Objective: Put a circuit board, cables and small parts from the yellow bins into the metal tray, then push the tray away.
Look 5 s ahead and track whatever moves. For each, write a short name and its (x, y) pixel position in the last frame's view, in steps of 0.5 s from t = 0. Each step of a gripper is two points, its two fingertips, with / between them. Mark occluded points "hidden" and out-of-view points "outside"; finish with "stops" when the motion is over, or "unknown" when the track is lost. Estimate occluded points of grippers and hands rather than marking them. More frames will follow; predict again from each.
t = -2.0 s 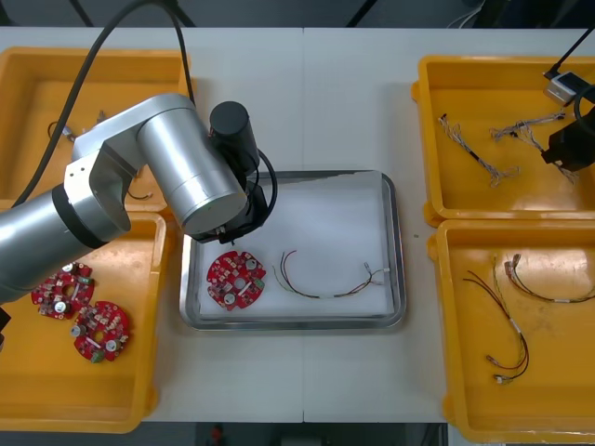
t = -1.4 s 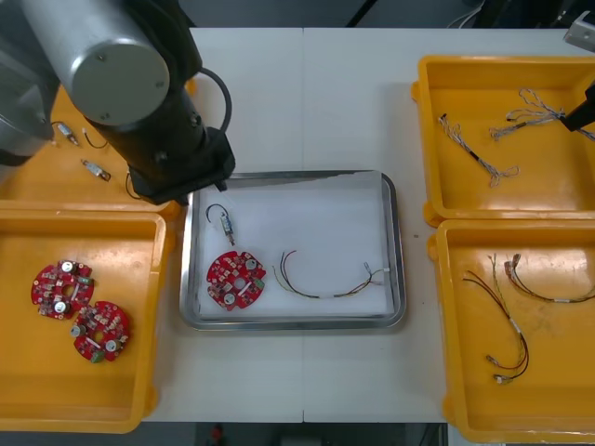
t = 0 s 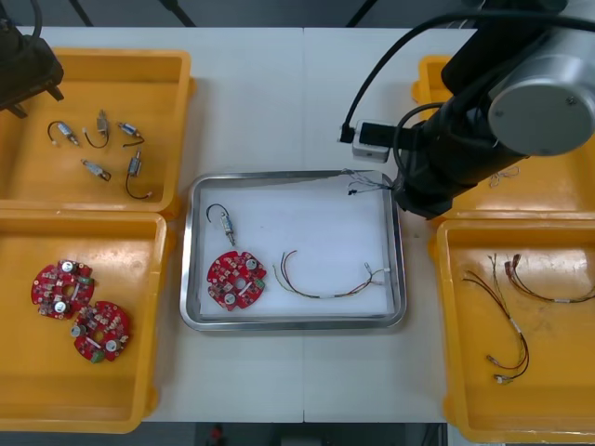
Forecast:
gray twisted cable: (390, 185) (353, 209) (339, 215) stops
small silver motor with wire: (64, 132) (64, 132) (64, 132) (64, 132) (64, 132) (64, 132) (64, 132) (64, 132) (77, 128) (93, 123) hidden
left gripper: (23, 117)/(61, 99) (6, 114)/(39, 94) (14, 121)/(39, 104) (36, 132)/(57, 117) (55, 141)/(74, 125) (59, 140)/(75, 126) (62, 137)/(72, 129) (62, 138)/(72, 131) (73, 134)/(85, 127) (87, 128)/(100, 122) (131, 149)/(145, 144)
right gripper: (398, 193)/(395, 186) (358, 214)/(357, 207) (345, 219)/(345, 213) (345, 224)/(343, 211) (351, 223)/(347, 205) (385, 196)/(377, 186) (454, 174)/(447, 163) (518, 190)/(514, 178) (548, 210)/(545, 197) (570, 230)/(568, 217) (574, 234)/(572, 221)

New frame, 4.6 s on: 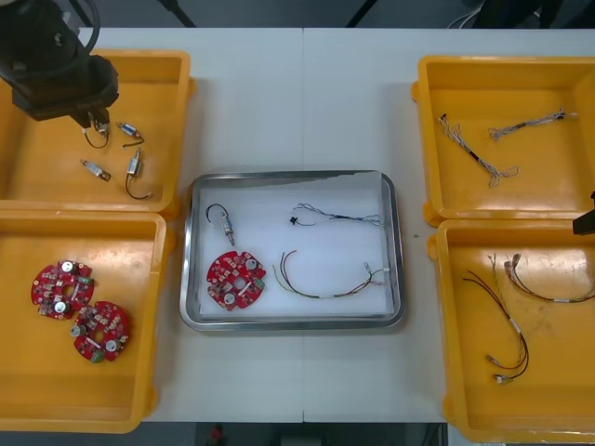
small silver motor with wire: (96, 122) hidden hidden hidden hidden hidden (245, 219) stops
left gripper: (89, 127)/(103, 121) (142, 154)/(156, 150) (194, 182)/(208, 179) (231, 205)/(244, 203) (241, 218)/(252, 216) (241, 221)/(255, 219) (232, 226)/(259, 221) (169, 190)/(210, 180) (119, 196)/(152, 184) (75, 214)/(94, 202) (31, 232)/(36, 220)
right gripper: (575, 234)/(573, 221) (574, 235)/(572, 221) (574, 235)/(572, 221) (574, 235)/(572, 221) (574, 235)/(572, 221) (574, 235)/(572, 221) (574, 235)/(572, 221) (572, 239)/(570, 226) (521, 251)/(519, 237) (459, 265)/(455, 250) (396, 279)/(391, 262)

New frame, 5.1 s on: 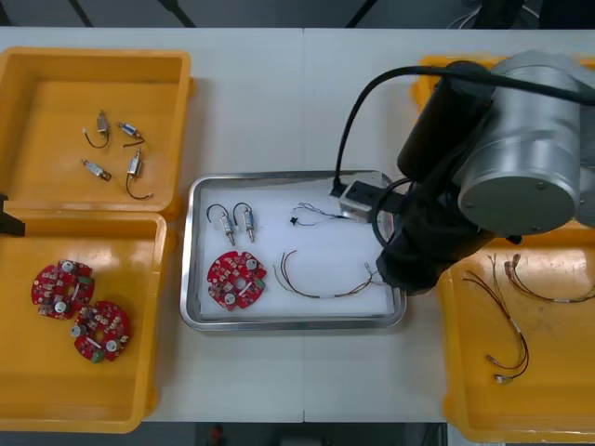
metal tray with white liner: (293, 250) (293, 250) (293, 250) (293, 250) (293, 250) (293, 250) (298, 239) (310, 204) (310, 172) (310, 139) (310, 111)
round red circuit board: (236, 280) (236, 280) (236, 280) (236, 280) (236, 280) (236, 278) (242, 265) (253, 230) (256, 198) (259, 165) (261, 137)
multicolored cable: (330, 278) (330, 278) (330, 278) (330, 278) (330, 278) (331, 278) (335, 266) (346, 230) (344, 197) (343, 164) (341, 137)
gray twisted cable: (336, 216) (336, 216) (336, 216) (336, 216) (336, 216) (337, 217) (342, 207) (350, 175) (350, 144) (349, 113) (349, 87)
small silver motor with wire: (224, 224) (224, 224) (224, 224) (224, 224) (224, 224) (225, 223) (231, 209) (242, 179) (244, 149) (247, 118) (249, 92)
small silver motor with wire: (245, 219) (245, 219) (245, 219) (245, 219) (245, 219) (247, 219) (253, 207) (263, 177) (265, 146) (267, 116) (268, 90)
right gripper: (383, 282)/(378, 265) (339, 318)/(337, 292) (311, 337)/(311, 307) (304, 338)/(304, 312) (302, 335)/(302, 314) (301, 331)/(301, 318) (306, 315)/(306, 309) (321, 275)/(321, 269) (321, 240)/(321, 233) (321, 204)/(321, 198) (320, 174)/(320, 167)

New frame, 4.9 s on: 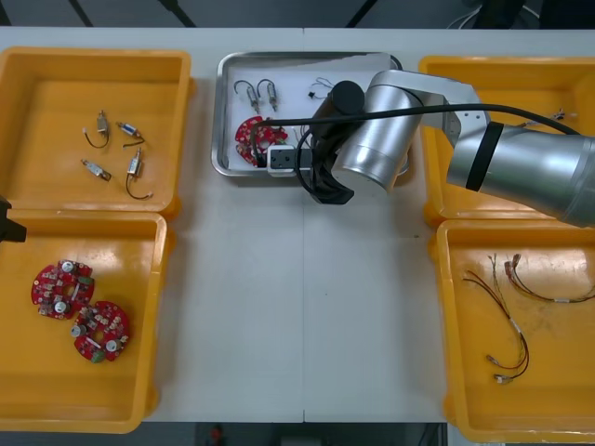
metal tray with white liner: (311, 114) (306, 98) (303, 85) stops
round red circuit board: (261, 141) (258, 122) (255, 107) stops
multicolored cable: (342, 140) (339, 123) (336, 109) stops
gray twisted cable: (350, 90) (346, 75) (344, 63) stops
small silver motor with wire: (249, 96) (248, 79) (247, 65) stops
small silver motor with wire: (269, 93) (267, 76) (266, 63) stops
right gripper: (321, 177)/(321, 171) (315, 158)/(315, 152) (311, 145)/(311, 136) (310, 152)/(310, 133) (320, 160)/(317, 139) (356, 141)/(350, 125) (434, 129)/(428, 116) (526, 173)/(524, 160) (573, 210)/(571, 195) (583, 237)/(582, 223) (576, 250)/(575, 237)

